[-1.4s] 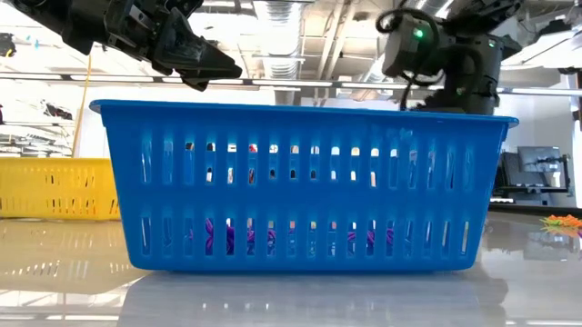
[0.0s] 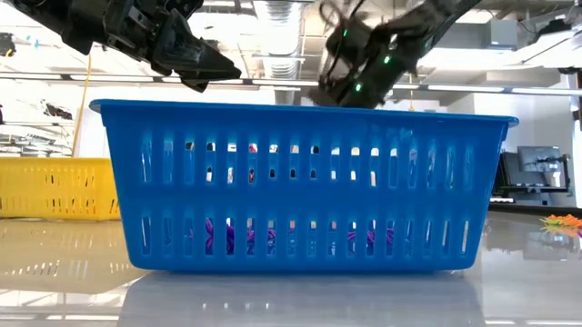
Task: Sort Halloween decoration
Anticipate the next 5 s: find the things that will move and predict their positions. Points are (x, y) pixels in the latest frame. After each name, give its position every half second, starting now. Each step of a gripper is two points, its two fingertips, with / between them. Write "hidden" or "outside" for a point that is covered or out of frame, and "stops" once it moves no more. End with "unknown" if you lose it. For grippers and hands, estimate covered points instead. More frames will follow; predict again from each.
robot's left gripper: (240, 71)/(233, 64) (235, 82)/(229, 76) (245, 77)/(241, 66) (295, 98)/(293, 86) (250, 157)/(252, 157) (197, 187)/(200, 187) (184, 209)/(187, 210) (190, 206)/(190, 206) (252, 137)/(252, 137) (226, 178)/(228, 178) (227, 210)/(232, 212)
robot's right gripper: (314, 158)/(317, 159) (320, 153)/(329, 155) (379, 117)/(373, 124) (412, 22)/(397, 40) (406, 15)/(393, 26) (407, 41)/(397, 51) (404, 37)/(394, 47) (400, 30)/(390, 38) (391, 30)/(384, 36) (368, 34)/(365, 39) (360, 46)/(359, 48)

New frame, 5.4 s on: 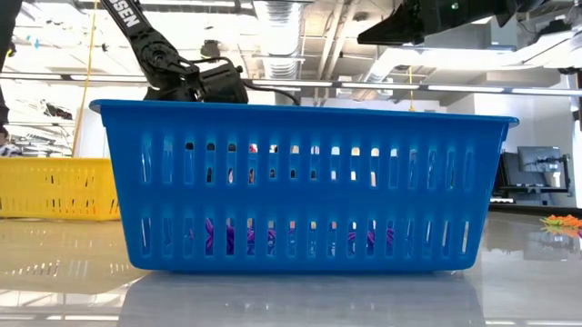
robot's left gripper: (217, 219)/(217, 219) (256, 172)/(256, 172) (273, 163)/(272, 161) (279, 191)/(277, 192) (270, 226)/(267, 231) (257, 235)/(256, 236) (276, 174)/(276, 174) (302, 11)/(302, 11) (331, 46)/(329, 40) (285, 93)/(274, 72) (45, 140)/(17, 131)

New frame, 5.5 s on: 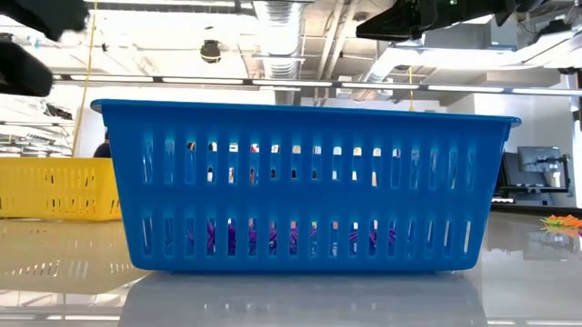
robot's left gripper: outside outside outside outside outside outside outside outside outside outside (79, 151)/(79, 151)

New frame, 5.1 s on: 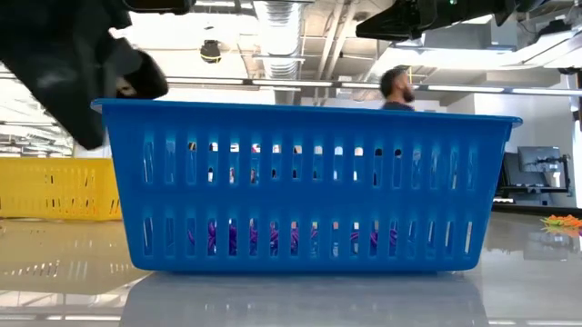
robot's left gripper: (89, 141)/(89, 141) (34, 138)/outside outside outside outside outside (94, 116)/(94, 116) (260, 110)/(260, 110) (306, 155)/(306, 155) (305, 148)/(311, 147) (271, 136)/(275, 130)
robot's right gripper: (357, 36)/(357, 40) (357, 37)/(357, 41) (357, 36)/(357, 41) (357, 37)/(357, 41) (357, 37)/(357, 41) (356, 35)/(357, 41) (358, 36)/(358, 48) (376, 32)/(372, 50) (392, 38)/(390, 56) (401, 25)/(397, 45) outside

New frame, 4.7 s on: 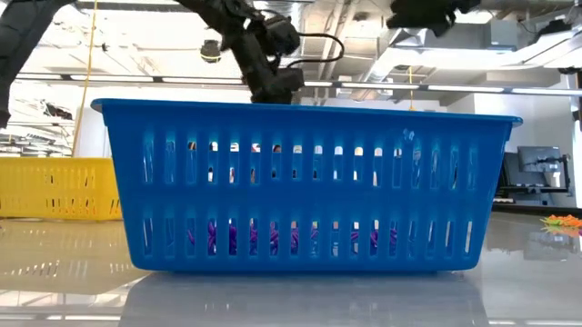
robot's left gripper: (288, 139)/(295, 135) (273, 126)/(275, 120) (246, 103)/(248, 98) (221, 68)/(221, 63) (159, 54)/(134, 27) outside outside outside outside outside outside
robot's right gripper: (393, 16)/(389, 32) outside outside outside outside outside outside outside/(366, 13) (346, 109)/(351, 111) (343, 106)/(349, 109) (342, 97)/(348, 101)

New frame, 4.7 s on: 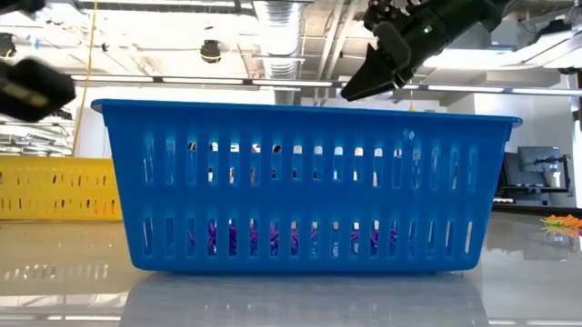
robot's left gripper: outside (82, 117)/(82, 117) (108, 129)/(108, 129) (118, 129)/(112, 129) (228, 56)/(221, 57) (238, 13)/(232, 12) (203, 7)/(198, 5) outside outside outside outside
robot's right gripper: (342, 102)/(347, 105) (341, 95)/(347, 99) (341, 94)/(346, 99) (341, 94)/(346, 99) (367, 121)/(370, 125) (482, 176)/(497, 181) (560, 160)/outside outside outside outside outside

